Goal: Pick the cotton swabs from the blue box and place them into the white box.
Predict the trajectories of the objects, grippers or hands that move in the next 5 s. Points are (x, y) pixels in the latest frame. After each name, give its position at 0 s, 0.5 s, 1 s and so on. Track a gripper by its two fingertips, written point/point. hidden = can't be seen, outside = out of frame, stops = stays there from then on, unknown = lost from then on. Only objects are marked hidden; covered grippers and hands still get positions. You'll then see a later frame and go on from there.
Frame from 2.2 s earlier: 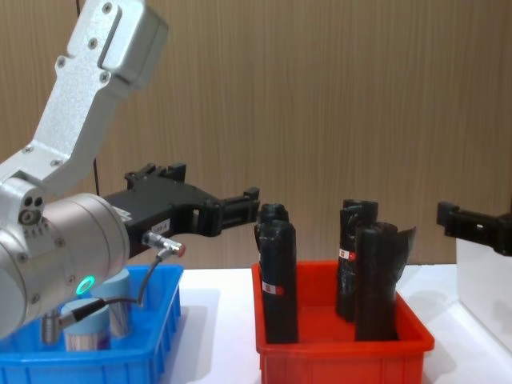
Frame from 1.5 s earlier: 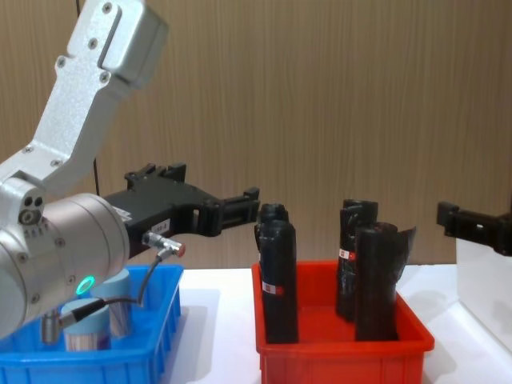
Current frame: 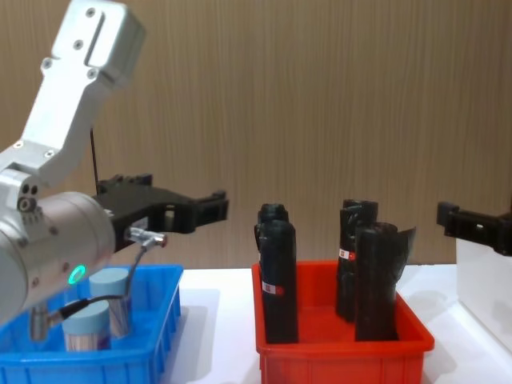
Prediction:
cotton swab jar with blue lid: (86, 330) (86, 330) (86, 330) (86, 330) (86, 330) (86, 330) (86, 330) (89, 328) (102, 298) (144, 258) (194, 218)
left gripper: (146, 182)/(222, 203) (97, 221)/(173, 233) (52, 258)/(128, 264) (39, 284)/(112, 289) (44, 298)/(113, 304) (56, 305)/(122, 314) (63, 312)/(127, 321) (68, 312)/(120, 320) (77, 275)/(128, 285) (121, 233)/(170, 243) (174, 193)/(218, 200)

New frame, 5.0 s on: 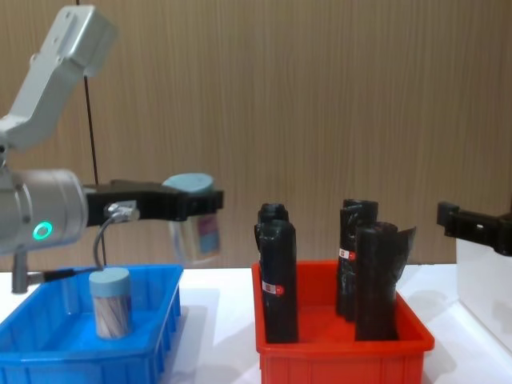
cotton swab jar with blue lid: (194, 218) (263, 200) (331, 189) (358, 183) (373, 179) (376, 178) stops
left gripper: (174, 193)/(218, 200) (247, 171)/(287, 177) (320, 158)/(357, 161) (347, 151)/(386, 152) (360, 147)/(402, 147) (363, 146)/(406, 146) stops
right gripper: (443, 214)/(510, 201) (443, 214)/(510, 201) (443, 214)/(510, 201) (445, 216)/(510, 203) (448, 221)/(510, 207) (451, 228)/(510, 212) (442, 221)/(505, 203) (434, 211)/(491, 196) (400, 239)/(457, 225) (377, 248)/(434, 234) (371, 241)/(427, 228)

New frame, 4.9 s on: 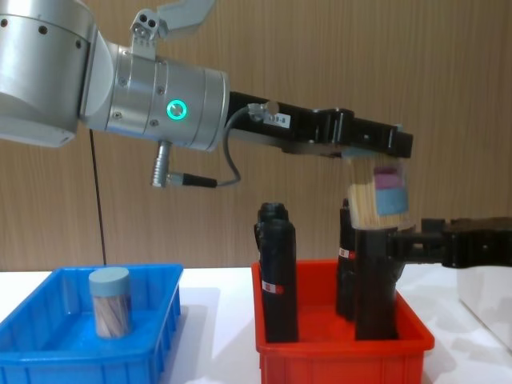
cotton swab jar with blue lid: (377, 178) (377, 178) (377, 178) (377, 178) (377, 177) (377, 177) (378, 174) (377, 170) (377, 167) (380, 162) (391, 168)
left gripper: (364, 146)/(407, 145) (364, 146)/(407, 145) (364, 146)/(407, 145) (364, 146)/(407, 145) (364, 146)/(407, 145) (364, 146)/(407, 145) (363, 145)/(407, 144) (362, 143)/(405, 141) (359, 144)/(407, 141) (354, 151)/(414, 145) (354, 152)/(415, 144)
right gripper: (372, 243)/(428, 230) (366, 234)/(422, 222) (359, 234)/(414, 221) (352, 234)/(406, 221) (352, 229)/(402, 216) (352, 224)/(397, 212) (352, 216)/(389, 206) (349, 210)/(384, 201) (348, 206)/(383, 197) (349, 200)/(386, 192) (360, 204)/(395, 197)

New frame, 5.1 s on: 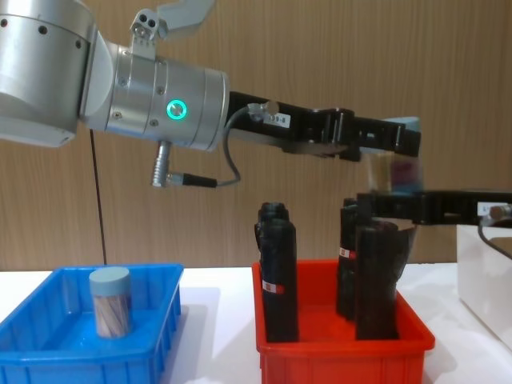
cotton swab jar with blue lid: (394, 170) (435, 182) hidden hidden hidden hidden hidden hidden hidden hidden hidden
left gripper: (354, 152)/(414, 144) (354, 152)/(414, 144) (354, 152)/(414, 144) (354, 152)/(414, 144) (354, 152)/(414, 144) (354, 152)/(414, 144) (351, 153)/(412, 146) (345, 157)/(407, 152) (339, 161)/(401, 158) (321, 166)/(383, 168) (283, 172)/(346, 185)
right gripper: (362, 205)/(398, 198) (404, 213)/(442, 210) (462, 217)/(484, 215) (510, 217)/(510, 216) outside outside outside outside outside outside outside

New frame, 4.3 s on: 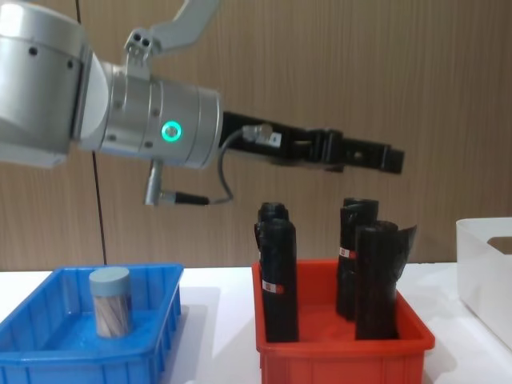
left gripper: (336, 163)/(398, 162) (298, 170)/(361, 178) (260, 176)/(324, 195) (222, 180)/(289, 207) (188, 174)/(261, 204) (179, 170)/(254, 202) stops
right gripper: outside outside outside (443, 214)/(510, 201) (443, 214)/(510, 201) (443, 214)/(510, 201) (442, 215)/(510, 202) (436, 220)/(504, 206) (422, 231)/(481, 221) (395, 242)/(450, 232) (376, 245)/(426, 238)

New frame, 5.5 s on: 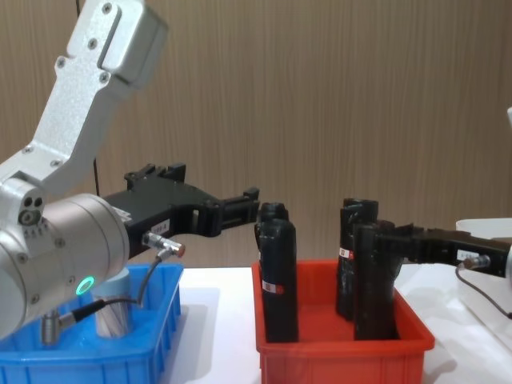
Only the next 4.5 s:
black garbage bag roll: (376, 282) (375, 283) (371, 284) (364, 277) (378, 235) (428, 172) (503, 143) hidden hidden hidden
right gripper: (359, 241)/(406, 234) (348, 242)/(383, 234) (335, 247)/(367, 240) (329, 239)/(360, 232) (344, 190)/(375, 183) (392, 126)/(427, 120) (471, 96)/(507, 91) outside outside outside

